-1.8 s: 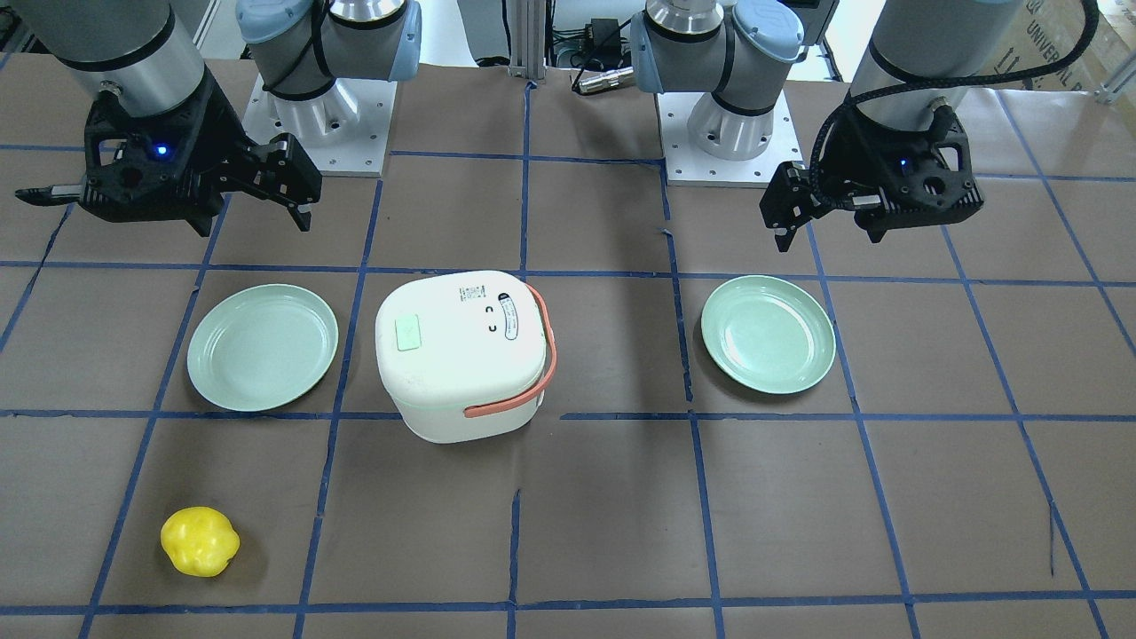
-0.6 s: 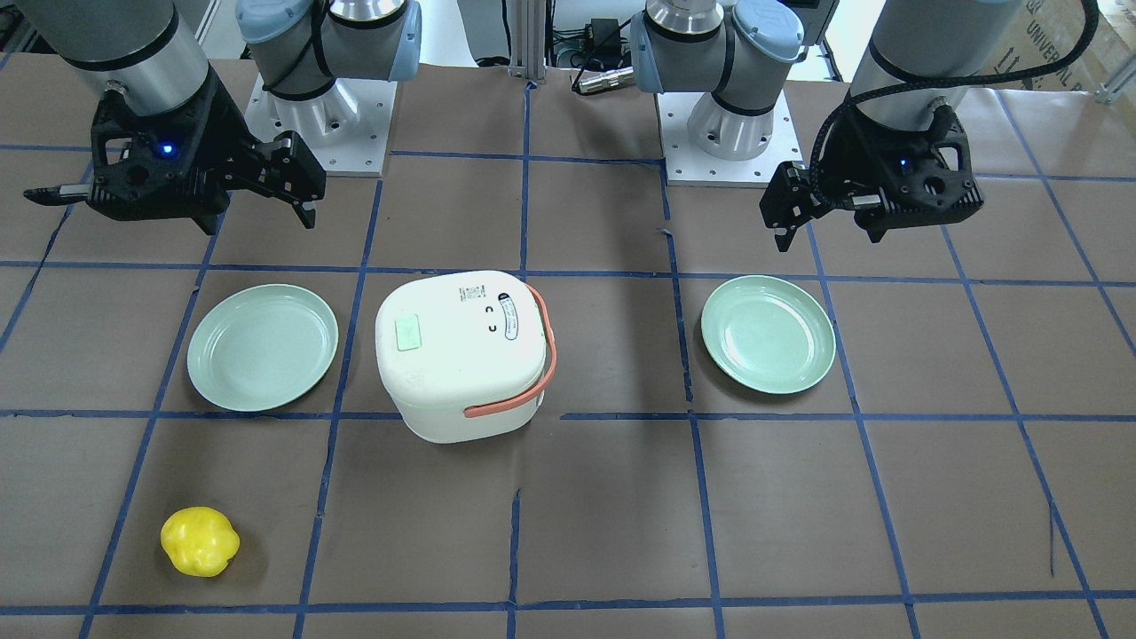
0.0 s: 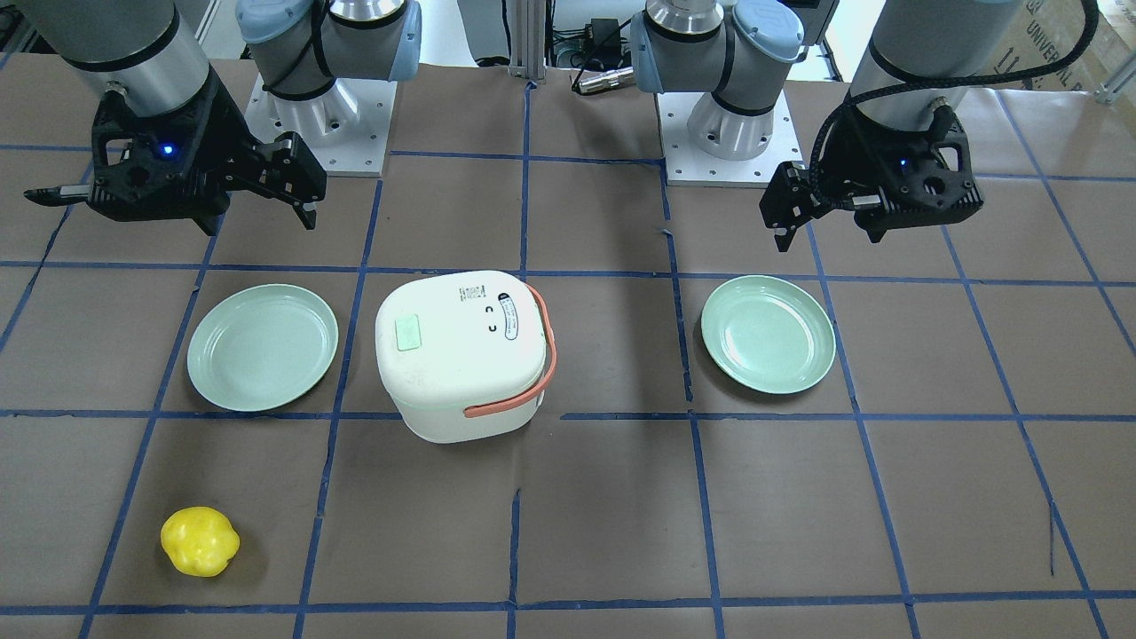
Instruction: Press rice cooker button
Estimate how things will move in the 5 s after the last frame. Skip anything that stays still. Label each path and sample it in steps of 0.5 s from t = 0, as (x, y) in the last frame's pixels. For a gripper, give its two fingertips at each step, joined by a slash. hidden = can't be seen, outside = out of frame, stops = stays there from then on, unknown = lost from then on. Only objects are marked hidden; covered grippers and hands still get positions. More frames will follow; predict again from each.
robot's right gripper: (301, 216)/(208, 219) (324, 221)/(228, 224) (374, 241)/(279, 245) (329, 250)/(232, 256) (312, 249)/(215, 255) (313, 248)/(216, 253) (313, 248)/(217, 253) (314, 248)/(217, 253) (317, 249)/(221, 254) (371, 274)/(283, 279) (380, 324)/(354, 326)

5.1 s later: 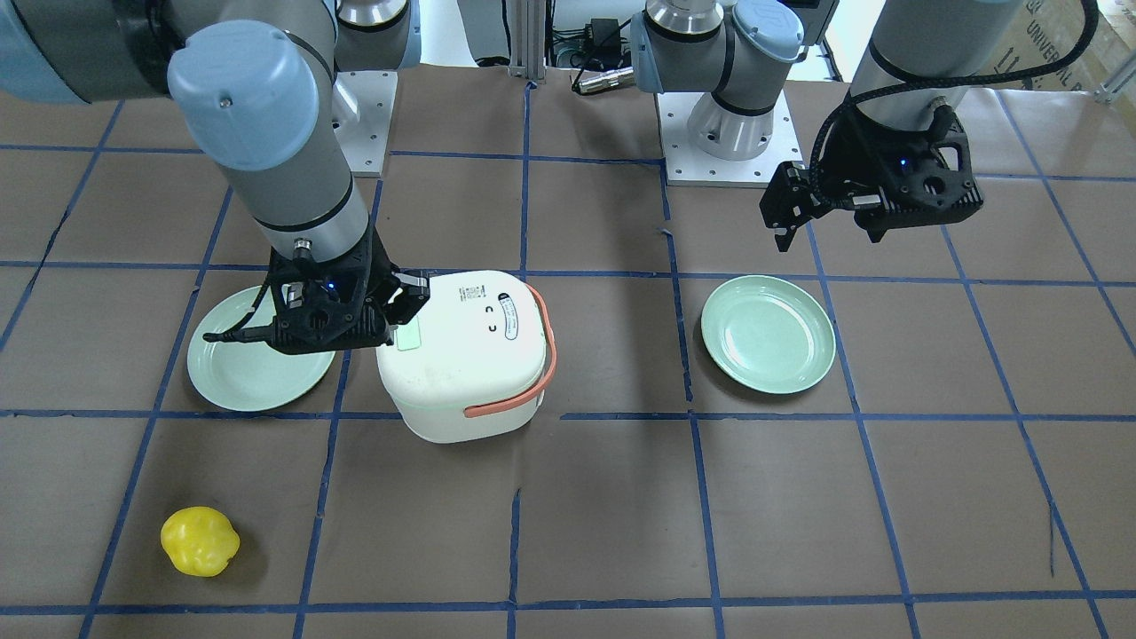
robot's right gripper: (381, 333)/(366, 335) (398, 355)/(388, 356) (401, 351)/(391, 352) (397, 348)/(388, 348) (396, 340)/(387, 341) (399, 339)/(389, 340) (398, 339)/(390, 340) (399, 339)/(395, 339) (399, 339)/(396, 339) (390, 317)/(381, 317) (354, 270)/(282, 270)

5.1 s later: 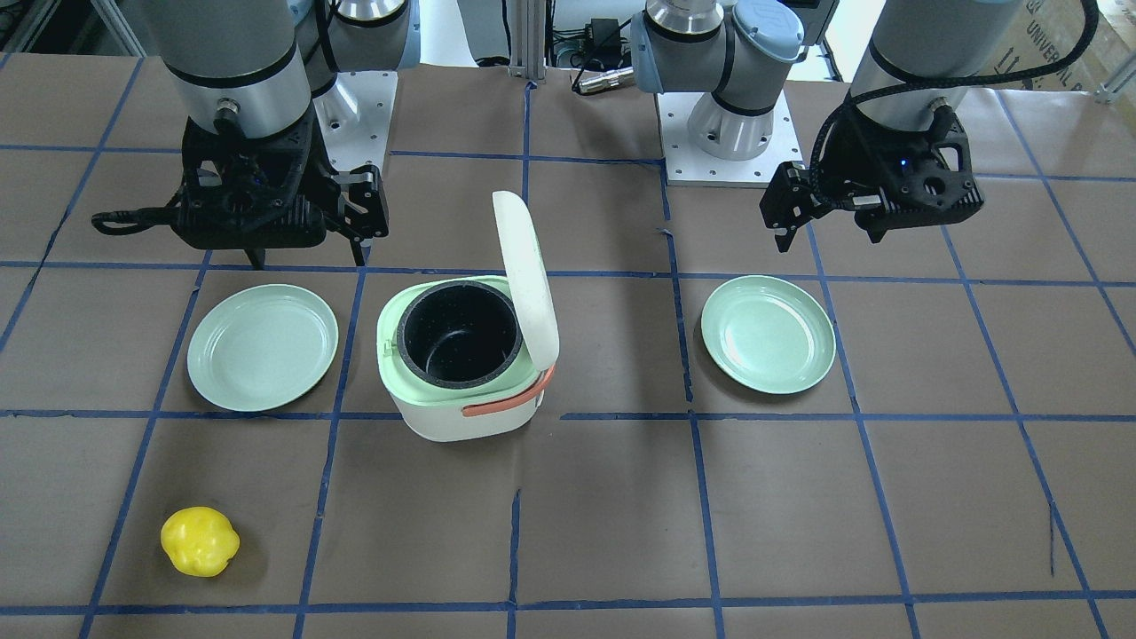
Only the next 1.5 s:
robot's right gripper: (347, 257)/(261, 257) (313, 224)/(214, 224) (335, 219)/(241, 223) (340, 221)/(248, 227)

